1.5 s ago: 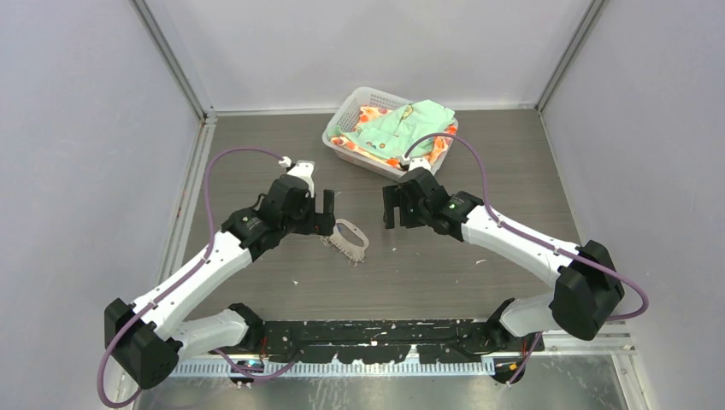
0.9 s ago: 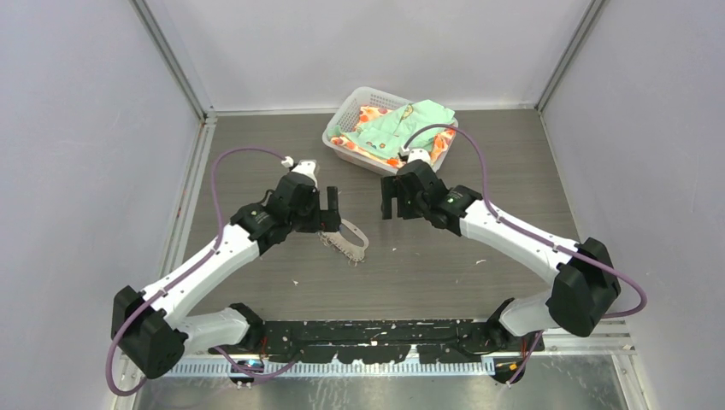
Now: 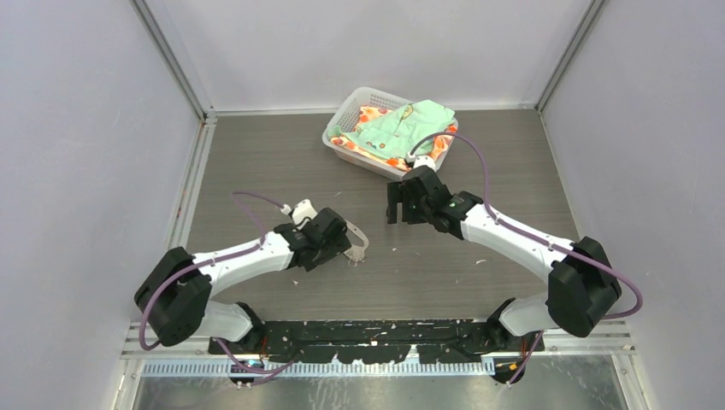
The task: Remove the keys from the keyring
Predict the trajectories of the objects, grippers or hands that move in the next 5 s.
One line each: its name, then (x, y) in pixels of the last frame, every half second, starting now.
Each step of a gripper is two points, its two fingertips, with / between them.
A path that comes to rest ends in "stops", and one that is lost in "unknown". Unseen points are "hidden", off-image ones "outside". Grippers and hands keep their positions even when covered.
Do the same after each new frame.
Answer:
flat metal keyring holder with small rings: (348, 240) (349, 241) (350, 241) (357, 220) (366, 202) (376, 197) (380, 194) (384, 195) (389, 209) (387, 226) (385, 232)
small blue-headed key: hidden hidden hidden hidden hidden hidden (367, 211) (368, 213) (369, 228) (365, 250) (364, 255)
robot's left gripper: (320, 259)/(344, 244) (330, 245)/(341, 237) (331, 248)/(337, 244) (339, 226)/(340, 226) (352, 202)/(353, 202) (362, 201)/(363, 201) (363, 202)/(370, 200) (348, 195)/(357, 198) (351, 193)/(358, 207) (365, 209)/(368, 226) (369, 228)/(368, 237)
robot's right gripper: (389, 213)/(418, 211) (393, 213)/(421, 211) (393, 214)/(421, 212) (390, 211)/(417, 211) (382, 201)/(403, 211) (380, 186)/(388, 190) (385, 184)/(385, 184) (390, 182)/(390, 182) (393, 197)/(393, 196) (385, 218)/(385, 218) (381, 220)/(381, 220)

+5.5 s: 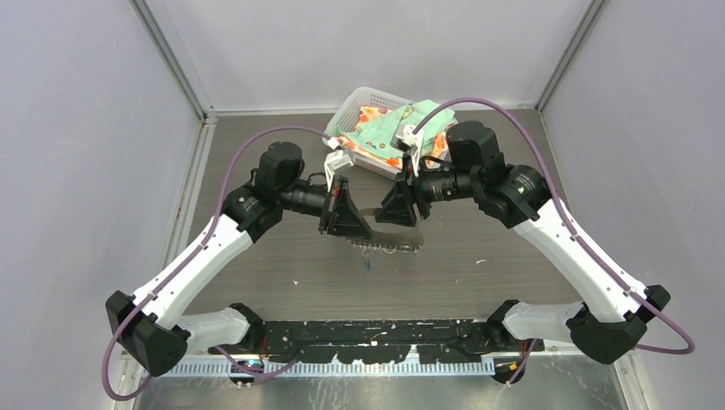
flat metal keyring holder with small rings: (385, 231) (374, 176) (365, 128) (364, 122) (369, 126) (378, 130) (377, 127) (376, 161) (373, 189) (371, 211) (368, 231)
small blue-headed key: (367, 264) (365, 207) (356, 172) hidden (372, 182) (378, 179) (377, 172) hidden hidden hidden hidden
robot's left gripper: (373, 234)/(373, 235) (365, 182)/(366, 183) (354, 138)/(355, 138) (355, 134)/(356, 134) (364, 138)/(365, 138) (372, 142)/(373, 142) (372, 139)/(373, 139) (366, 167)/(367, 168) (368, 197)/(370, 197) (361, 213)/(367, 216) (362, 241)/(371, 244)
robot's right gripper: (377, 217)/(382, 203) (407, 194)/(431, 169) (379, 188)/(398, 165) (354, 193)/(378, 164) (356, 181)/(375, 161) (358, 170)/(370, 159) (364, 169)/(369, 164) (380, 186)/(380, 186) (385, 216)/(385, 216) (386, 230)/(386, 230) (389, 251)/(389, 250)

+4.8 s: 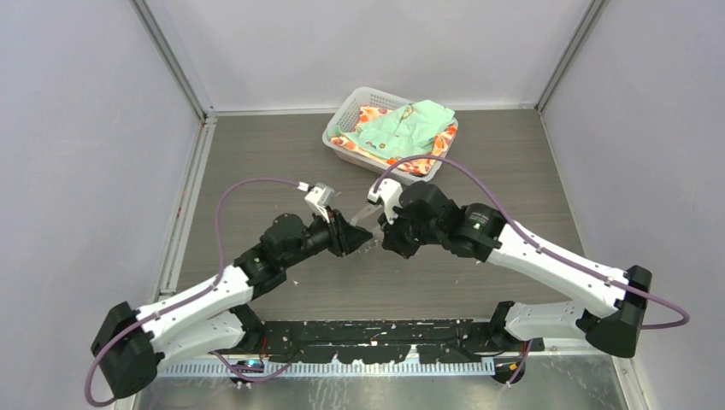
flat metal keyring holder with small rings: (368, 227) (367, 237) (372, 245) (378, 250) (382, 257) (383, 262) (381, 264) (380, 265) (378, 267) (376, 269) (380, 264)
robot's left gripper: (365, 230)/(370, 232) (357, 242)/(369, 245) (346, 248)/(364, 252) (343, 250)/(357, 256) (354, 233)/(363, 241) (369, 248)/(373, 256) (373, 252)/(377, 260) (376, 253)/(379, 260) (377, 258)/(377, 259) (377, 261)/(377, 262) (374, 254)/(376, 258)
robot's right gripper: (386, 243)/(386, 243) (387, 250)/(388, 249) (386, 249)/(386, 249) (388, 246)/(389, 246) (387, 256)/(388, 255) (389, 252)/(389, 251) (385, 255)/(385, 255) (383, 258)/(383, 258) (388, 261)/(388, 261) (392, 255)/(392, 254) (395, 249)/(395, 249)

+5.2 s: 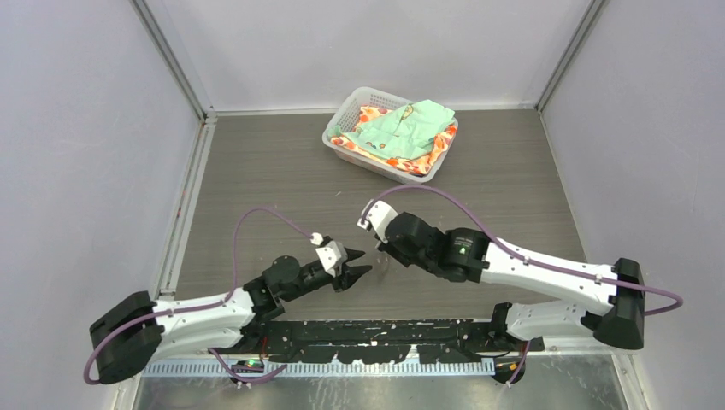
flat metal keyring holder with small rings: (382, 262) (366, 240) (363, 233) (368, 220) (375, 206) (379, 202) (378, 204) (377, 207) (375, 210) (374, 212) (376, 219)
robot's left gripper: (365, 253)/(372, 265) (350, 247)/(362, 263) (350, 226)/(364, 243) (368, 201)/(368, 202) (371, 191)/(371, 192) (373, 192)/(373, 193) (371, 196)/(371, 197) (372, 200)/(372, 201) (367, 201)/(367, 202) (369, 205)/(369, 206) (370, 211)/(370, 212)
robot's right gripper: (393, 242)/(394, 241) (381, 229)/(382, 229) (374, 223)/(374, 222) (386, 212)/(387, 211) (401, 206)/(401, 206) (401, 232)/(402, 232) (404, 232)/(404, 231) (400, 233)/(400, 232) (407, 238)/(407, 237) (406, 243)/(406, 243) (405, 247)/(405, 246)

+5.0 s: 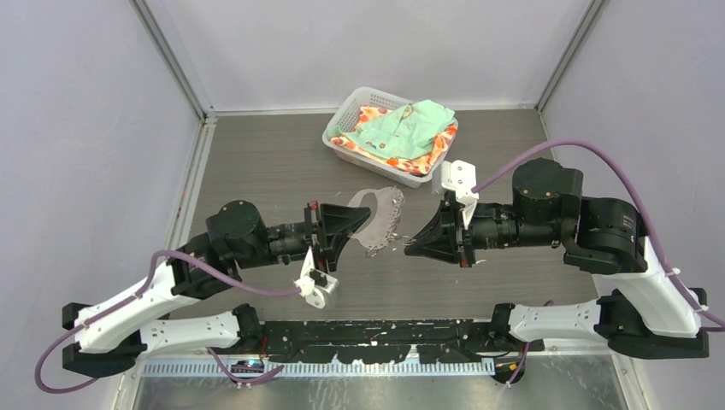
flat metal keyring holder with small rings: (376, 219) (374, 223) (379, 237) (369, 221) (359, 206) (365, 211) (373, 216) (371, 217) (373, 210) (377, 196) (382, 175)
small blue-headed key: hidden hidden hidden hidden (365, 241) hidden hidden (376, 259) hidden hidden (391, 212)
robot's left gripper: (371, 211)/(371, 212) (367, 216)/(367, 217) (373, 232)/(373, 233) (377, 231)/(377, 232) (360, 187)/(360, 188) (365, 205)/(365, 206) (371, 211)/(371, 212) (371, 213)/(370, 213) (368, 214)/(368, 215) (369, 213)/(366, 236) (342, 193)/(367, 234)
robot's right gripper: (405, 247)/(405, 246) (399, 243)/(399, 242) (399, 236)/(399, 235) (401, 233)/(402, 232) (393, 243)/(402, 217) (398, 224)/(415, 185) (381, 208)/(408, 185) (380, 189)/(390, 180) (369, 205)/(371, 201) (377, 200)/(377, 199) (394, 157)/(395, 156)

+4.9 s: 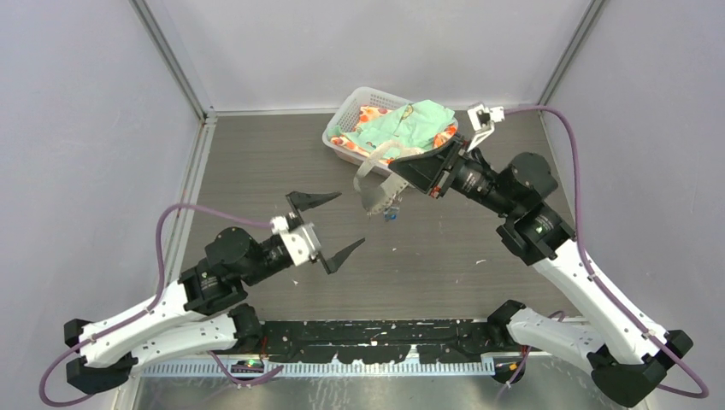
flat metal keyring holder with small rings: (382, 178) (382, 155) (379, 149) (376, 147) (375, 145) (383, 146) (391, 148) (397, 139) (400, 137) (398, 139) (381, 143)
small blue-headed key: (391, 214) (390, 197) (384, 194) (376, 194) (370, 195) hidden hidden hidden (376, 190) (384, 182) (382, 197)
robot's left gripper: (344, 194)/(367, 237) (330, 171)/(349, 205) (349, 145)/(355, 155) (359, 151)/(359, 157) (371, 158)/(371, 163) (361, 150)/(361, 151) (382, 166)/(383, 167) (387, 160)/(388, 161) (388, 158)/(389, 159) (390, 159)/(390, 160) (374, 160)/(375, 161)
robot's right gripper: (391, 163)/(392, 161) (400, 139)/(400, 137) (404, 137)/(404, 135) (394, 131)/(394, 129) (388, 134)/(388, 131) (398, 154)/(405, 138) (371, 199)/(379, 182) (372, 203)/(385, 181) (368, 195)/(383, 171) (372, 183)/(376, 176) (376, 201)/(382, 190)

